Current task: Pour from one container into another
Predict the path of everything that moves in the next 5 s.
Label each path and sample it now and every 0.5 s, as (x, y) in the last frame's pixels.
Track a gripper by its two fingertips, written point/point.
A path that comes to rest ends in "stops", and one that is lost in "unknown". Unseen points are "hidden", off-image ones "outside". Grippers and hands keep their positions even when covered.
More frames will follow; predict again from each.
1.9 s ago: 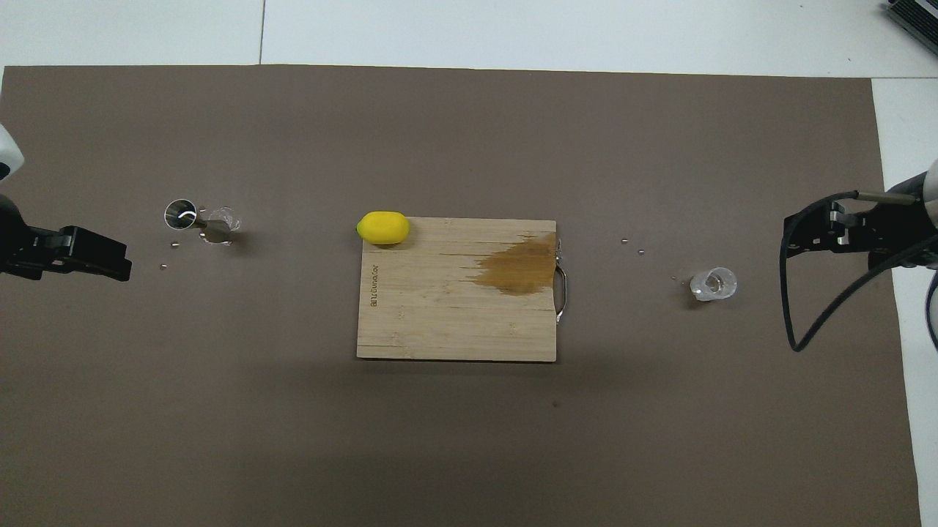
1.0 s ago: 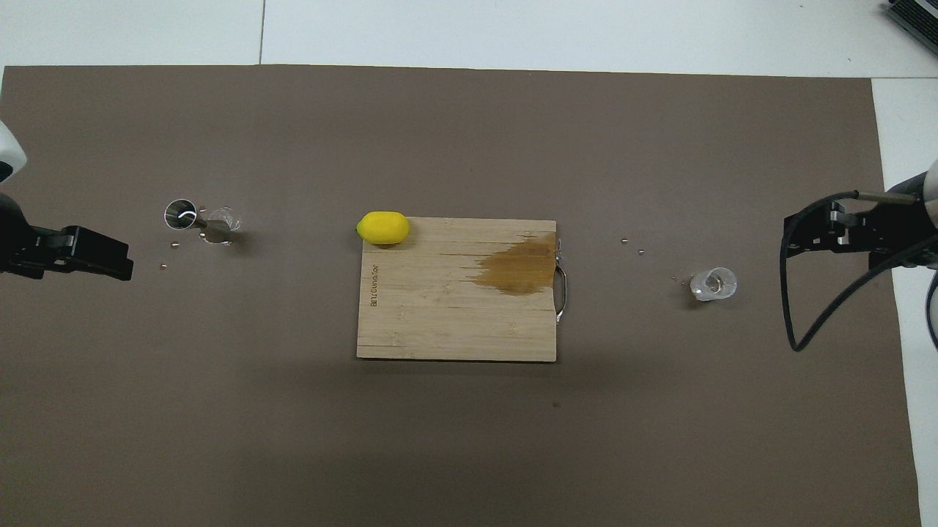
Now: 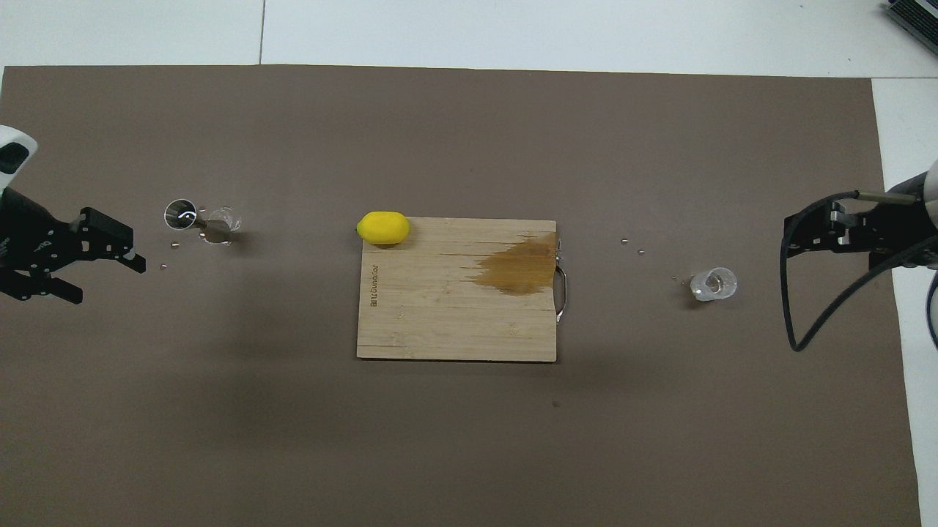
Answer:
metal jigger: (199, 221) (199, 221) (199, 221) (199, 221) (199, 221) (199, 221) (198, 220) (198, 220) (201, 218) (248, 201) (321, 198)
robot's left gripper: (126, 252)/(78, 298) (122, 215)/(130, 276) (127, 200)/(158, 243) (156, 199)/(189, 238) (156, 195)/(188, 228) (165, 194)/(193, 221) (169, 199)/(194, 223) (175, 201)/(194, 220) (179, 200)/(198, 220) (216, 180)/(233, 204) (327, 176)/(341, 204)
robot's right gripper: (870, 261)/(788, 248) (870, 261)/(788, 248) (874, 261)/(791, 248) (874, 261)/(792, 248) (874, 261)/(792, 248) (875, 253)/(793, 239) (875, 252)/(793, 238) (875, 252)/(793, 238) (879, 252)/(797, 237) (880, 253)/(798, 237) (875, 265)/(799, 226)

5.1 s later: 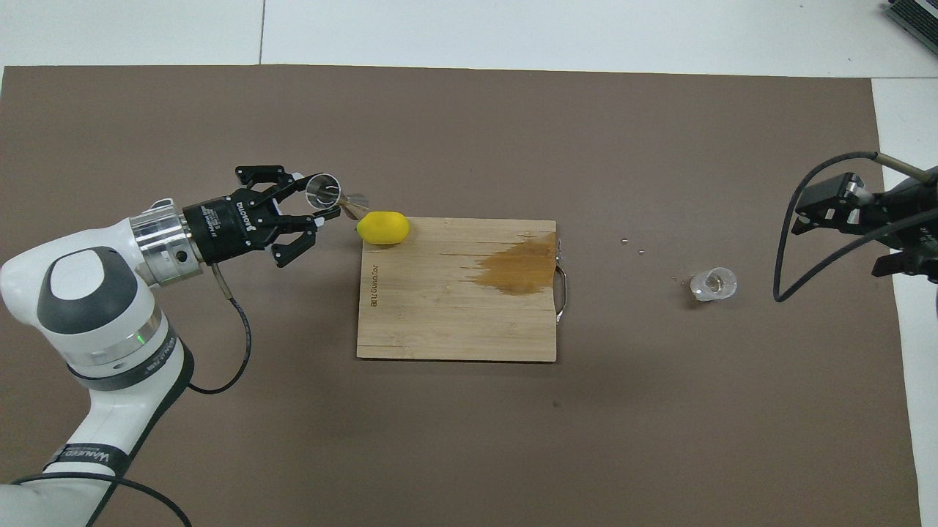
metal jigger: (337, 199) (451, 221) (492, 251) (501, 263) stops
robot's left gripper: (351, 176)/(365, 205) (449, 202)/(466, 230) (487, 235)/(501, 261) (494, 245)/(508, 271) (488, 240)/(508, 276) (472, 222)/(501, 273) (420, 189)/(454, 246) (268, 128)/(301, 193) (149, 92)/(172, 164) (117, 142)/(92, 200) (115, 211)/(42, 231)
robot's right gripper: (866, 270)/(796, 224) (841, 285)/(801, 223) (792, 280)/(767, 223) (784, 276)/(764, 221) (789, 277)/(771, 223) (795, 280)/(777, 228) (784, 287)/(768, 238) (756, 300)/(741, 251) (730, 307)/(717, 258) (717, 309)/(705, 262) (712, 305)/(702, 269)

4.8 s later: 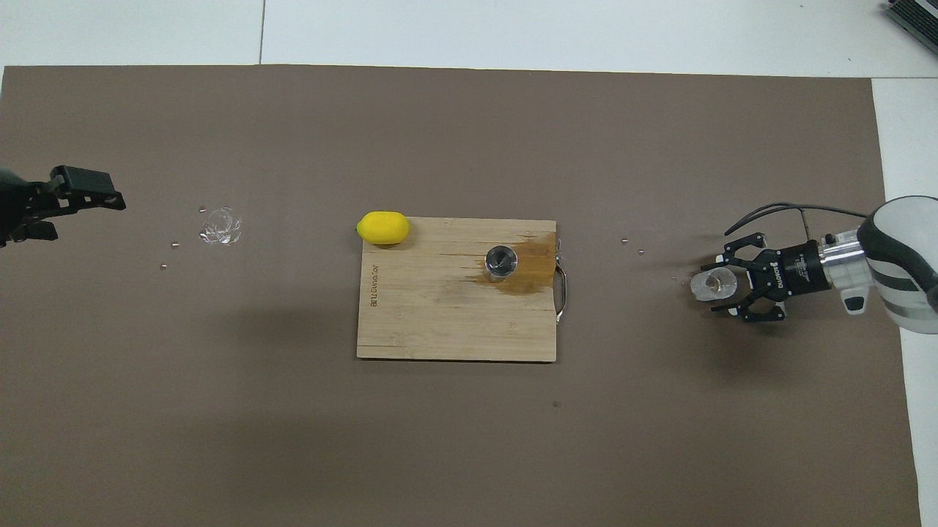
small clear glass: (714, 285) (714, 287) (717, 282) (720, 277) (701, 257) (669, 237) (625, 224) (578, 233) (547, 238) (538, 239) (532, 241)
robot's left gripper: (112, 199)/(48, 227) (112, 227)/(29, 238) (108, 239)/(22, 247) (106, 240)/(21, 247) (111, 241)/(25, 248) (116, 243)/(30, 249) (118, 251)/(31, 256) stops
robot's right gripper: (713, 307)/(703, 267) (709, 301)/(702, 274) (711, 299)/(704, 273) (714, 291)/(707, 264) (696, 274)/(690, 245) (666, 255)/(660, 224) (622, 246)/(617, 215) (576, 255)/(569, 224) (553, 259)/(546, 228) (553, 253)/(544, 222) (545, 253)/(533, 224)

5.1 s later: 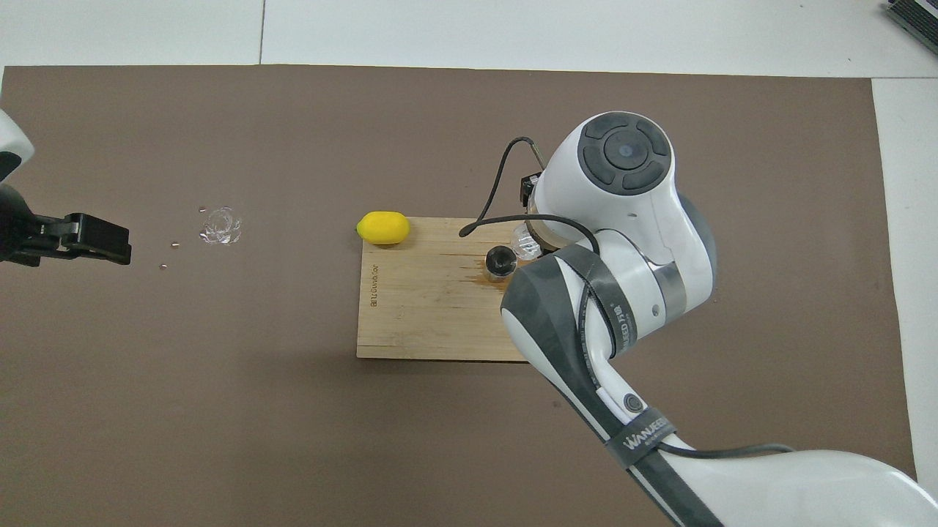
small clear glass: (531, 242) (525, 246) hidden hidden (511, 256) (513, 255) (515, 250) (521, 244) (585, 241) (645, 255) (695, 275)
robot's right gripper: (544, 253)/(532, 224) (541, 252)/(527, 223) (539, 253)/(523, 226) (536, 256)/(518, 230) (530, 258)/(514, 231) (531, 259)/(517, 230) (533, 258)/(521, 229) (534, 258)/(525, 228) (584, 254)/(578, 225) (646, 271)/(640, 243) (690, 291)/(683, 264)

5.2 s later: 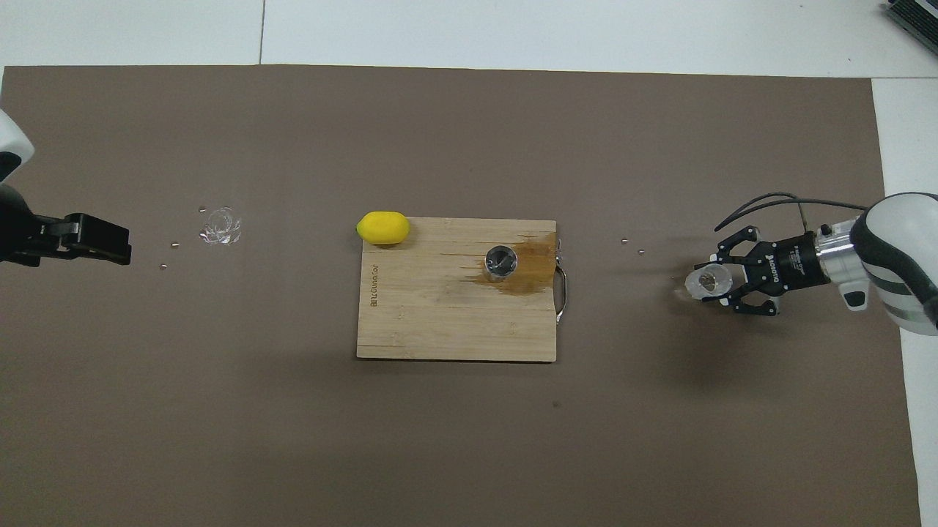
small clear glass: (709, 281) (731, 289) (737, 290) stops
robot's right gripper: (704, 296)/(697, 269) (728, 301)/(722, 274) (734, 302)/(728, 274) (755, 310)/(747, 260) (795, 319)/(784, 266) (782, 320)/(744, 279) (753, 299)/(693, 284) (823, 254)/(748, 239) (847, 270)/(768, 256) (848, 274)/(768, 265) (848, 274)/(768, 265)

